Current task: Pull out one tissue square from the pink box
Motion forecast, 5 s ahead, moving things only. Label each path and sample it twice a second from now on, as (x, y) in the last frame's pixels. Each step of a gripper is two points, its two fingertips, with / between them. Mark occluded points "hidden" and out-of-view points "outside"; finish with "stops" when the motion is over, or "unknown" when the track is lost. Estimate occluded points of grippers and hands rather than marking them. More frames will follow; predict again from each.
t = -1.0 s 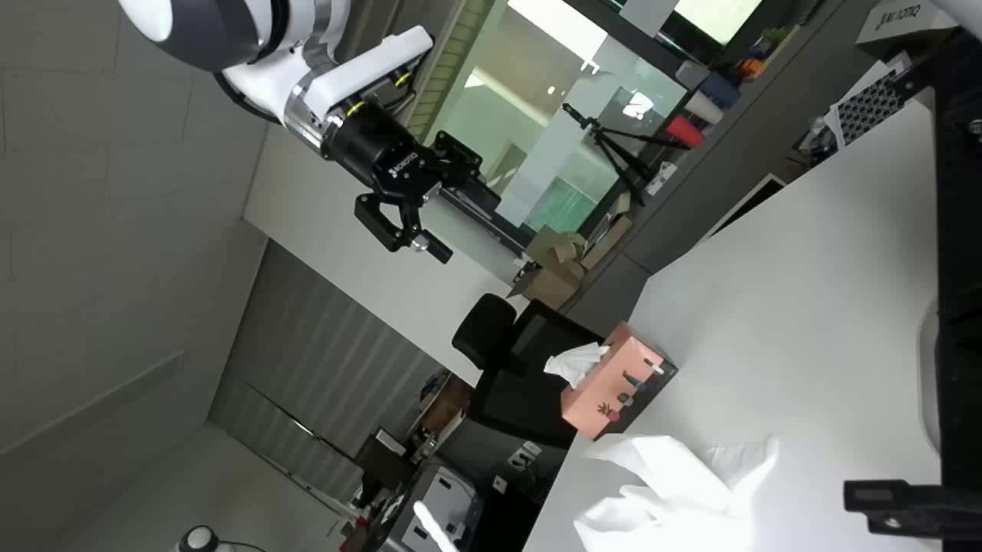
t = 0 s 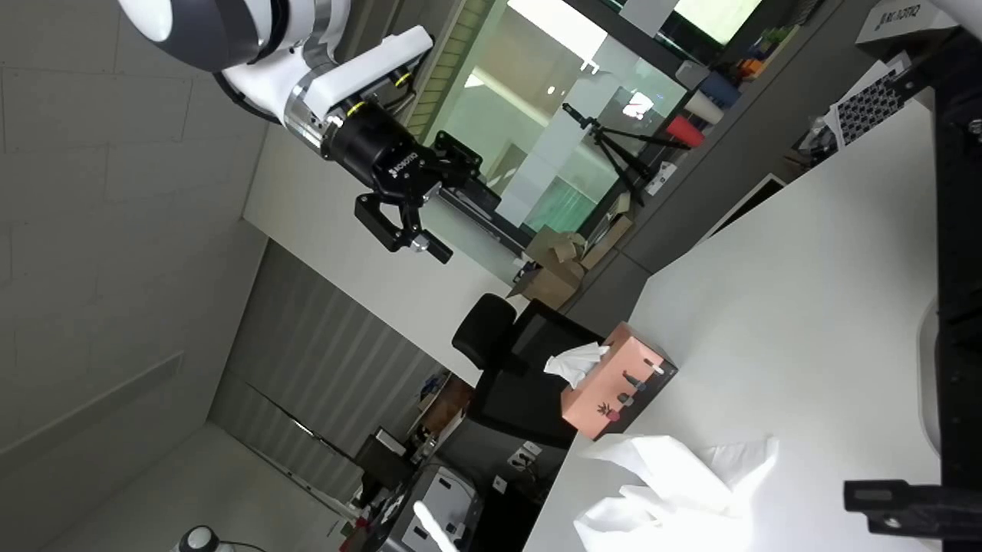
white tissue: (575, 363) (575, 363) (575, 363) (575, 363) (575, 363) (575, 363) (575, 363) (575, 363) (577, 363) (571, 361) (544, 357)
black two-finger gripper: (447, 258)/(496, 205) (471, 255)/(507, 208) (528, 256)/(549, 219) (555, 275)/(575, 239) (557, 276)/(577, 241) (558, 276)/(578, 241) (554, 292)/(574, 258) (548, 333)/(565, 302) (557, 368)/(571, 342) (550, 374)/(560, 355) (509, 361)/(517, 350)

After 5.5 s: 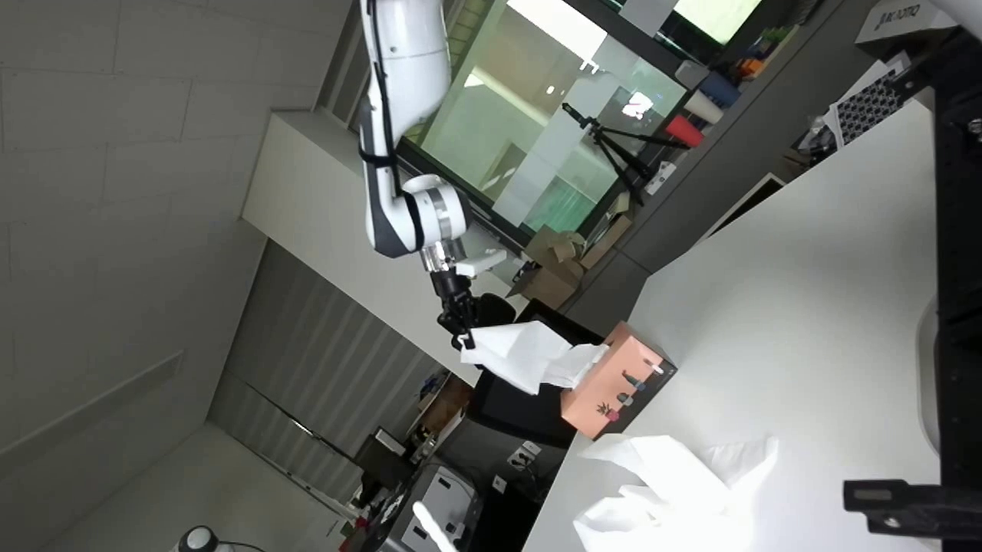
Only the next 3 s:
white tissue: (516, 353) (503, 362) (552, 394) (588, 460) (604, 479) (615, 487) (626, 494)
black two-finger gripper: (466, 347)/(471, 343) (454, 339)/(458, 337) (493, 367)/(500, 367) (546, 432)/(552, 429) (566, 451)/(574, 446) (577, 459)/(589, 450) (588, 468)/(603, 455)

